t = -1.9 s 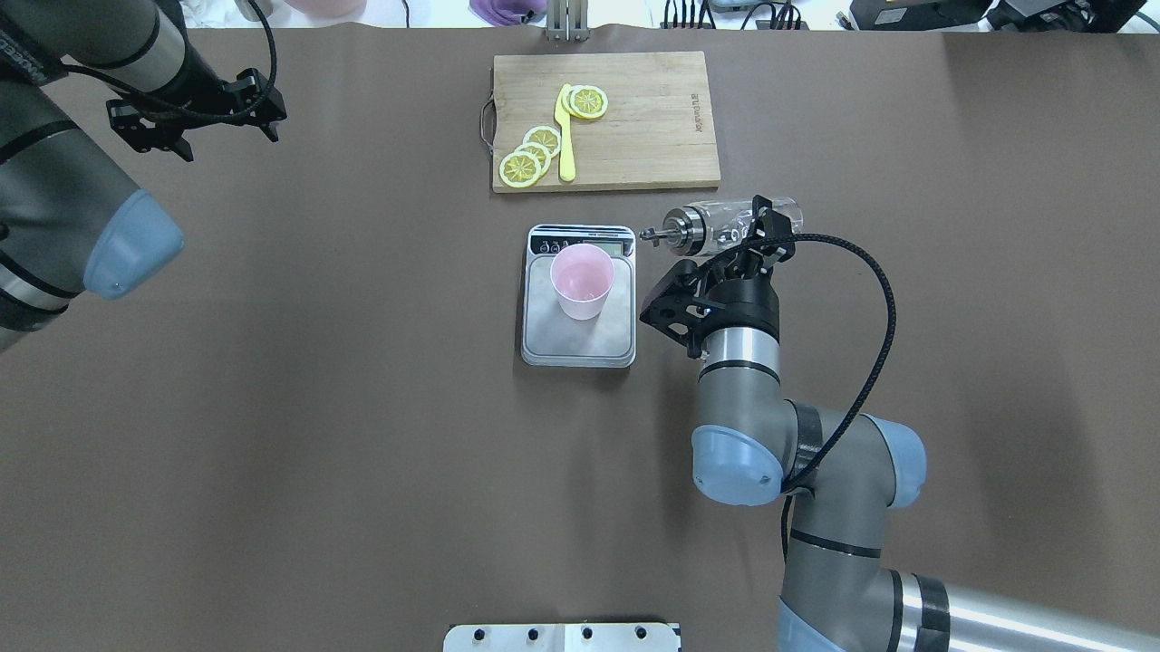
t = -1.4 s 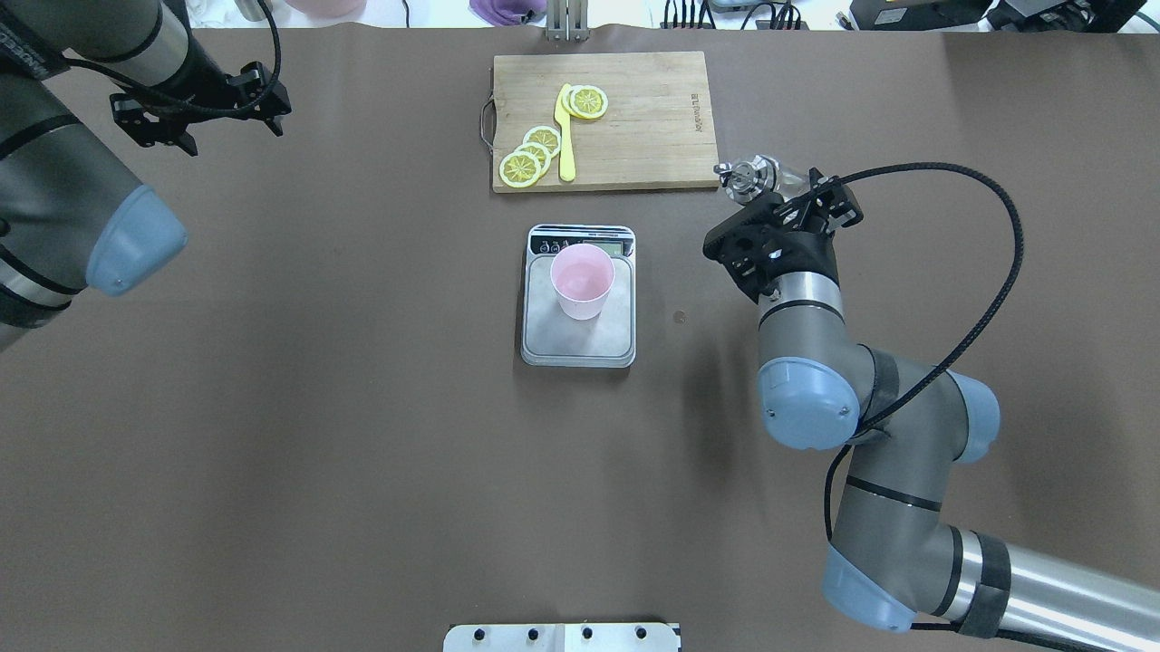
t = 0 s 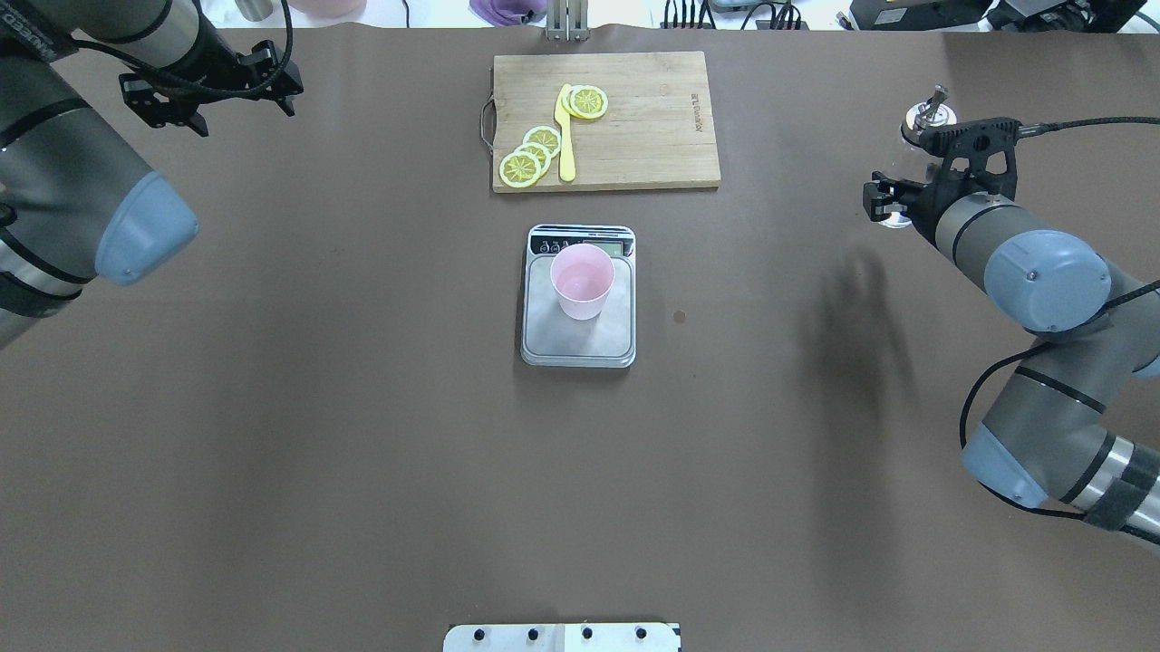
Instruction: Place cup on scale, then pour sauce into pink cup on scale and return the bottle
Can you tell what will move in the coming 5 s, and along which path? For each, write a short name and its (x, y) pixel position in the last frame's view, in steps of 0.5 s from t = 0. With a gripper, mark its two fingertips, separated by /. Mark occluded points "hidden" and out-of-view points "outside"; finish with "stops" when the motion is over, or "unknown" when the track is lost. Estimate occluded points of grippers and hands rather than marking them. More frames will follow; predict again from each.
clear glass sauce bottle with metal spout: (910, 167) (918, 179) (921, 189) (923, 192) (926, 194) (932, 196) stops
robot's right gripper: (876, 179)/(926, 171) (885, 191)/(932, 183) (891, 199)/(936, 192) (891, 200)/(935, 193) (891, 200)/(936, 193) (887, 205)/(951, 195) (898, 211)/(963, 202) (917, 228)/(983, 220) (970, 259)/(1040, 249) (1044, 231)/(1113, 223) (1101, 156)/outside

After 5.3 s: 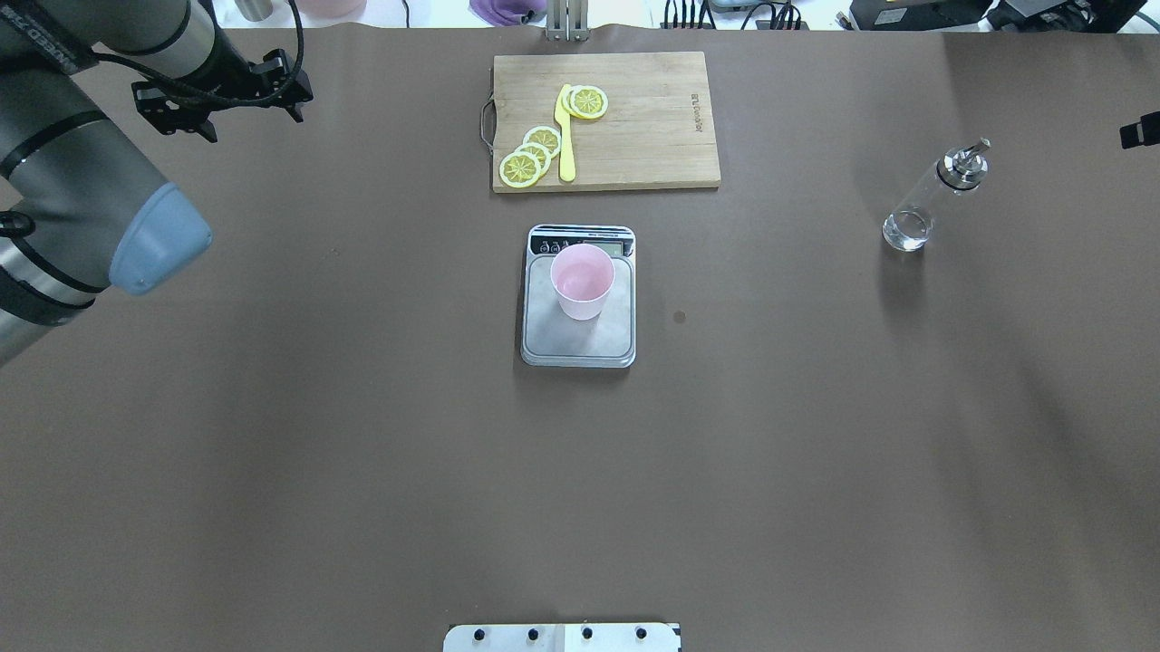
robot's left gripper: (214, 132)/(293, 114) (167, 100)/(251, 94) (45, 102)/(134, 106) outside outside outside outside outside stops
robot's right gripper: (1125, 138)/outside outside outside outside outside outside outside outside outside stops

